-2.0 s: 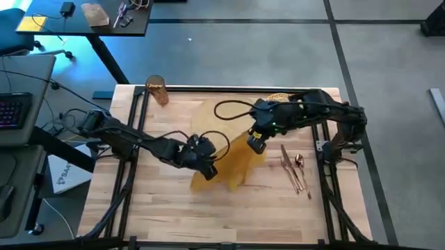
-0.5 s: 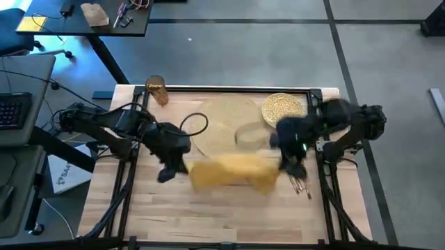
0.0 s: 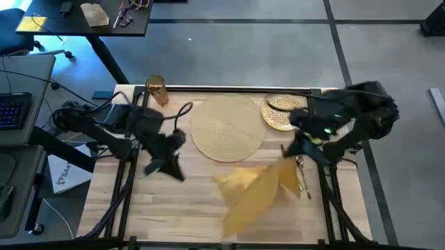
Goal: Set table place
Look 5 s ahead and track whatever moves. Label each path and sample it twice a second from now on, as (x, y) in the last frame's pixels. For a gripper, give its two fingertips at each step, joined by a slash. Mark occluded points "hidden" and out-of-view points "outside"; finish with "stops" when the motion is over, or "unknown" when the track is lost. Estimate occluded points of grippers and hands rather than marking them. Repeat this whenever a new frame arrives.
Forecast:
yellow cloth napkin: (255, 192) (268, 175) (263, 170) (263, 171) (264, 172) (264, 172) (257, 176) (242, 185) (224, 173) (217, 181) (211, 198)
left gripper: (183, 181)/(179, 156) (217, 156)/(211, 144) (244, 176)/(243, 167) (250, 178)/(249, 169) (253, 176)/(251, 171) (254, 176)/(253, 174) (233, 165)/(232, 163) (189, 139)/(189, 136) (181, 123)/(182, 121) (184, 137)/(185, 135) (178, 152)/(179, 150)
right gripper: (284, 157)/(283, 155) (265, 133)/(264, 131) (261, 122)/(261, 119) (263, 125)/(262, 123) (264, 127)/(264, 125) (266, 129)/(265, 126) (271, 134)/(270, 131) (277, 142)/(276, 140) (266, 131)/(265, 128) (258, 142)/(257, 140) (262, 169)/(260, 167)

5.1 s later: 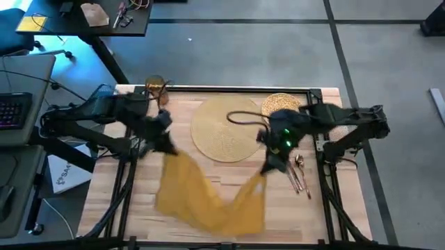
yellow cloth napkin: (210, 201) (221, 178) (228, 151) (227, 166) (228, 170) (227, 171) (227, 171) (227, 164) (227, 161) stops
left gripper: (177, 156)/(178, 153) (190, 131)/(191, 129) (196, 118)/(197, 116) (188, 158)/(189, 156) (186, 178)/(187, 176) (186, 182)/(187, 180) (186, 183)/(187, 181) (185, 149)/(186, 147) (186, 140)/(187, 138) (187, 140)/(189, 138) (188, 144)/(189, 142)
right gripper: (262, 174)/(261, 172) (259, 140)/(258, 138) (258, 131)/(257, 128) (268, 169)/(266, 167) (273, 188)/(272, 186) (273, 191)/(271, 189) (271, 190)/(270, 188) (269, 154)/(268, 152) (268, 145)/(267, 143) stops

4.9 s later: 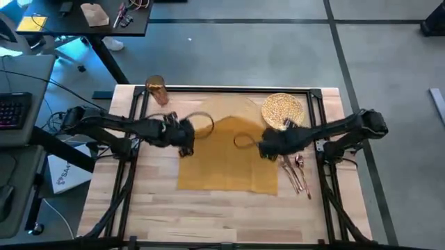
yellow cloth napkin: (227, 158) (228, 162) (228, 166) (228, 168) (228, 169) (228, 169) (225, 172) (223, 176) stops
left gripper: (188, 140)/(190, 138) (184, 158)/(185, 156) (180, 175)/(181, 173) (179, 183)/(181, 180) (177, 189)/(180, 179) (176, 184)/(180, 175) (181, 174)/(185, 168) (179, 175)/(182, 171) (181, 170)/(184, 166) (183, 166)/(186, 161) (194, 160)/(199, 152)
right gripper: (266, 144)/(265, 142) (269, 163)/(269, 161) (273, 181)/(273, 179) (273, 188)/(272, 186) (273, 192)/(271, 184) (276, 190)/(273, 180) (270, 186)/(268, 179) (265, 181)/(263, 178) (265, 163)/(263, 159) (264, 144)/(263, 140) (256, 142)/(255, 139)

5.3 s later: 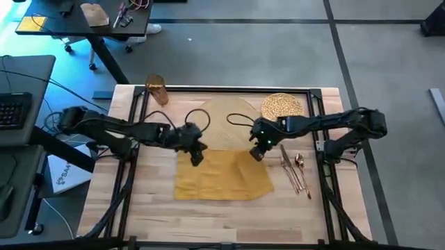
left gripper: (201, 156)/(207, 147) (218, 161)/(221, 150) (234, 165)/(236, 154) (244, 167)/(244, 157) (243, 166)/(243, 159) (242, 168)/(243, 163) (242, 169)/(242, 166) (243, 169)/(244, 162) (245, 168)/(246, 158) (245, 168)/(247, 159) (247, 169)/(248, 162)
right gripper: (251, 141)/(250, 138) (248, 149)/(246, 146) (244, 157)/(243, 155) (242, 162)/(241, 160) (243, 162)/(242, 160) (246, 169)/(245, 167) (249, 175)/(249, 173) stops

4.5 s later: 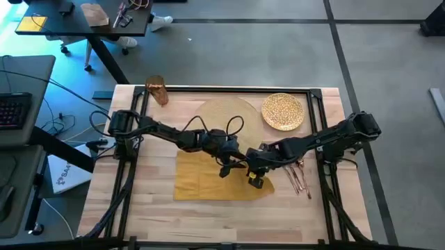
yellow cloth napkin: (220, 176) (220, 176) (220, 176) (220, 176) (218, 176) (219, 168) (224, 139) (232, 92) (229, 102) (228, 141) (230, 172)
round woven placemat: (227, 131) (227, 131) (227, 131) (227, 131) (227, 131) (226, 131) (226, 132) (225, 132) (225, 132) (224, 138) (225, 157)
left gripper: (245, 168)/(247, 159) (247, 169)/(248, 162) (246, 168)/(247, 166) (240, 169)/(241, 167) (235, 164)/(236, 161) (226, 146)/(227, 144) (212, 105)/(213, 103) (208, 57)/(208, 54) (209, 98)/(210, 96) (205, 168)/(206, 166) (204, 208)/(204, 206)
right gripper: (248, 176)/(247, 174) (246, 176)/(245, 174) (247, 176)/(245, 172) (258, 185)/(257, 178) (257, 185)/(256, 181) (254, 168)/(253, 166) (251, 117)/(250, 115) (256, 59)/(255, 57) (249, 99)/(248, 97) (245, 167)/(244, 165) (250, 210)/(249, 208)

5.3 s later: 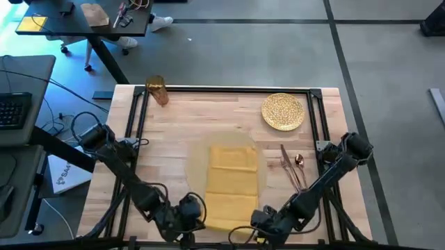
yellow cloth napkin: (232, 188) (228, 183) (230, 180) stops
round woven placemat: (227, 170) (225, 177) (226, 178) stops
left gripper: (204, 226)/(204, 224) (210, 165)/(211, 162) (216, 152)/(218, 150) (220, 151)/(220, 146) (215, 148)/(216, 141) (213, 155)/(215, 147) (213, 169)/(217, 161) (212, 175)/(217, 166) (211, 176)/(214, 167) stops
right gripper: (254, 232)/(254, 230) (241, 174)/(240, 172) (239, 159)/(238, 157) (240, 158)/(239, 156) (242, 159)/(241, 155) (245, 166)/(245, 160) (248, 178)/(249, 170) (250, 184)/(252, 175) stops

